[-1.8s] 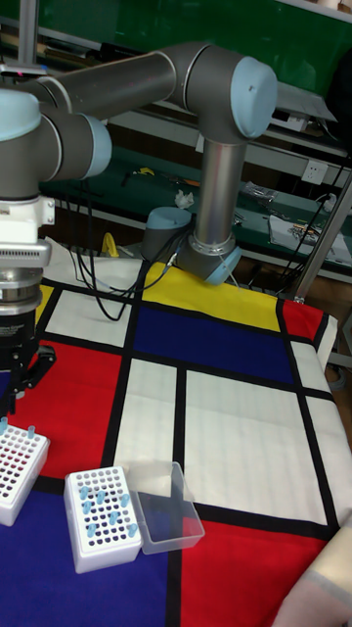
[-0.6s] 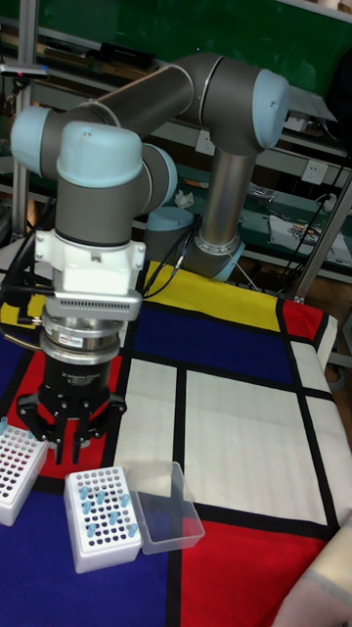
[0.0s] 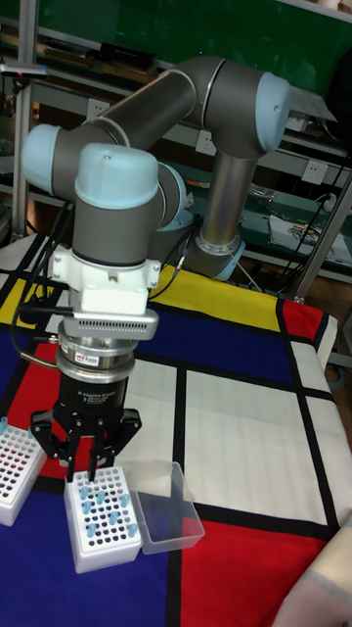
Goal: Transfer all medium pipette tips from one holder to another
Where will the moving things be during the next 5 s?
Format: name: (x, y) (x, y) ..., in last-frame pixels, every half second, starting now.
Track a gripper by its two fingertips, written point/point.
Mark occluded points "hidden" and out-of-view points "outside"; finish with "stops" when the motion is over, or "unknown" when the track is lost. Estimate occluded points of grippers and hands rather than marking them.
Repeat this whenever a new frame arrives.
blue pipette tip: (84, 496) (84, 496) (84, 496) (84, 496) (84, 496) (84, 496) (85, 496) (86, 497) (86, 497) (84, 493) (80, 483)
blue pipette tip: (86, 510) (86, 510) (86, 510) (86, 510) (86, 510) (86, 510) (86, 510) (86, 510) (86, 510) (84, 507) (81, 505)
robot gripper: (69, 482)/(91, 481) (73, 494)/(94, 494) (75, 497)/(95, 496) (77, 499)/(97, 499) (75, 497)/(94, 497) (76, 495)/(93, 496) (79, 496)/(94, 496) (81, 497)/(93, 497) (81, 498)/(91, 498) (79, 492)/(89, 494) (77, 481)/(86, 483)

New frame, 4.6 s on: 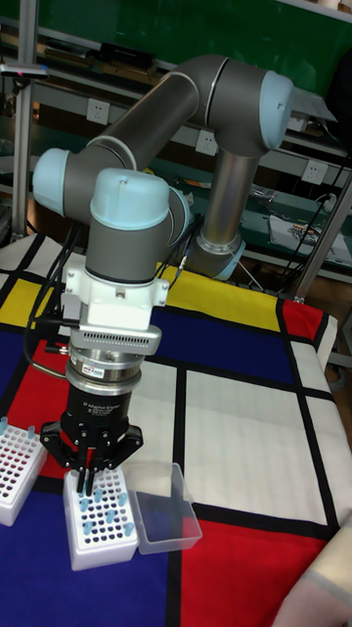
blue pipette tip: (84, 493) (80, 481) (75, 470) (63, 454) (42, 434) (26, 423) (29, 427) (32, 430) (33, 434) (33, 438) (33, 443)
blue pipette tip: (98, 498) (95, 496) (91, 494) stops
blue pipette tip: (84, 507) (80, 505) (76, 502) stops
white tip holder with clear lid: (100, 517) (97, 515) (93, 514) stops
robot gripper: (79, 492)/(89, 494) (76, 479)/(86, 480) (73, 465)/(82, 467) (61, 449)/(71, 450) (38, 431)/(48, 432) (22, 420)/(32, 421) (25, 422)/(35, 423) (28, 424)/(38, 425) (30, 427)/(39, 428) (30, 431)/(39, 432) (31, 432)/(42, 433)

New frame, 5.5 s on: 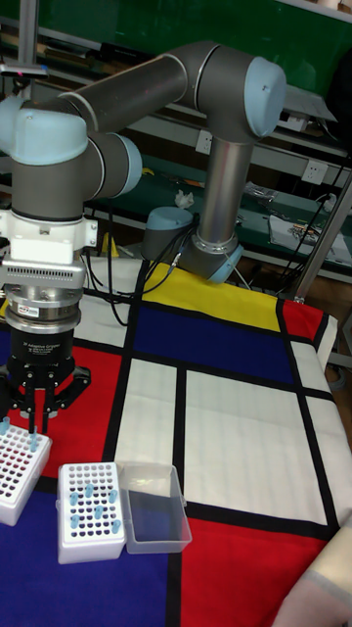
robot gripper: (31, 433)/(45, 433) (39, 441)/(54, 441) (49, 451)/(65, 451) (66, 469)/(84, 469) (81, 484)/(100, 485) (85, 491)/(103, 493) (83, 491)/(102, 493) (80, 491)/(100, 491) (78, 492)/(97, 494) stops

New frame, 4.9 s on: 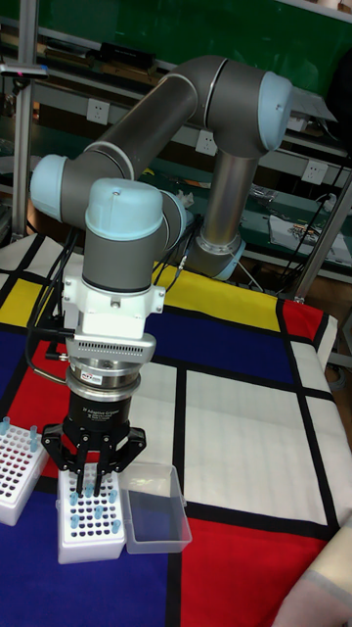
blue pipette tip: (89, 493) (90, 493) (91, 493) (92, 494) (94, 483) (88, 468) (72, 449) (57, 429) (31, 422) (15, 419) hidden
robot gripper: (79, 493)/(96, 495) (82, 493)/(97, 495) (85, 492)/(97, 494) (87, 492)/(98, 494) (89, 479)/(100, 481) (84, 463)/(95, 465) (68, 443)/(79, 445) (53, 423)/(64, 425) (27, 415)/(38, 417) (8, 413)/(18, 414) (0, 417)/(3, 418)

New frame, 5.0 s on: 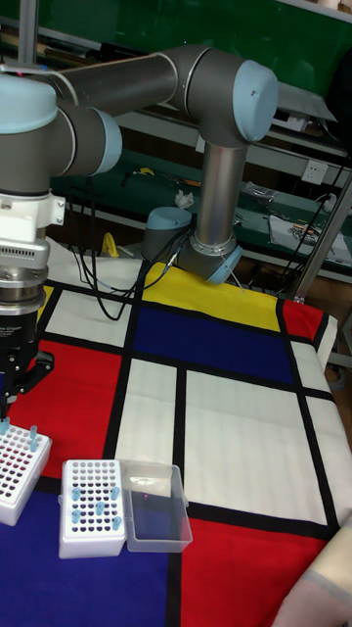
robot gripper: (0, 417)/(3, 418) (0, 416)/(3, 417) (0, 416)/(2, 417) (0, 416)/(2, 417) (0, 416)/(3, 417) (0, 417)/(3, 418) (0, 420)/(2, 421) (0, 422)/(2, 423) (0, 424)/(2, 425) stops

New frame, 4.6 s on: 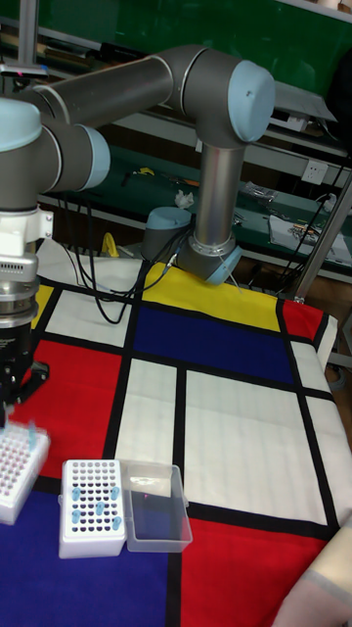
robot gripper: (0, 426)/(2, 428) (0, 424)/(5, 426) (0, 422)/(8, 424) (0, 424)/(13, 425) (10, 437)/(27, 438) (33, 460)/(54, 461) (52, 479)/(73, 479) (62, 491)/(83, 492) (65, 494)/(85, 495) (69, 497)/(87, 498) (69, 494)/(85, 495)

